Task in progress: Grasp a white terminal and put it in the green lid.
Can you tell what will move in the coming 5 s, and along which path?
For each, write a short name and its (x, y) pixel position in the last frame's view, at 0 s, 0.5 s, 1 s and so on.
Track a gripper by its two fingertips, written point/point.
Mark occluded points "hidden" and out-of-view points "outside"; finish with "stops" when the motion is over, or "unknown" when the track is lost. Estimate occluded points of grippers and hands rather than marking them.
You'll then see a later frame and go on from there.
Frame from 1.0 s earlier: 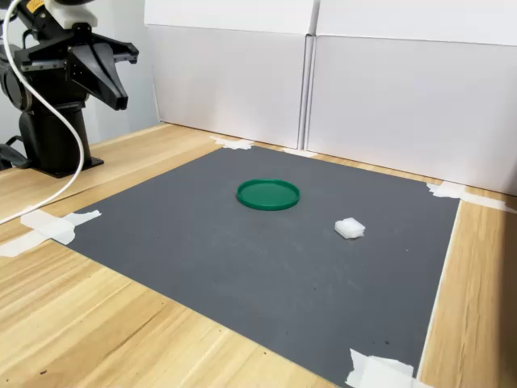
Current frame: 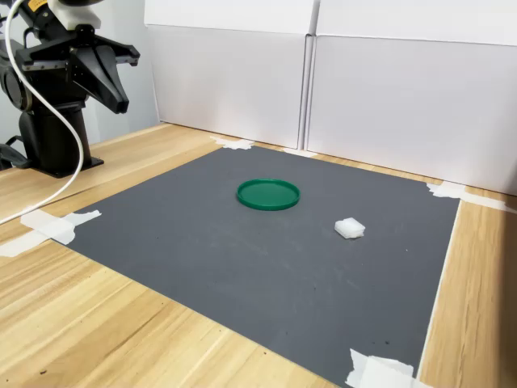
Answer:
white terminal block: (350, 228) (350, 228) (350, 228) (350, 228) (350, 228) (350, 228) (350, 228) (350, 228) (350, 228) (351, 227) (353, 201)
black robot gripper: (120, 112)/(126, 111) (171, 113)/(180, 110) (223, 114)/(234, 110) (275, 115)/(288, 110) (324, 137)/(337, 132) (343, 156)/(360, 157) (330, 173)/(361, 189) (327, 197)/(364, 221) (333, 215)/(369, 239) (338, 222)/(368, 242) (343, 202)/(364, 211)

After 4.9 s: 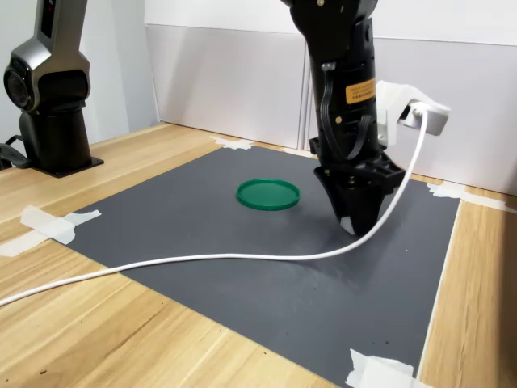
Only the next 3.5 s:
white terminal block: (354, 224) (351, 112) (298, 147) (266, 172) (266, 180) (266, 182) stops
black robot gripper: (344, 224)/(364, 234) (338, 116)/(364, 116) (287, 149)/(308, 153) (257, 173)/(275, 180) (256, 179)/(275, 186) outside outside outside

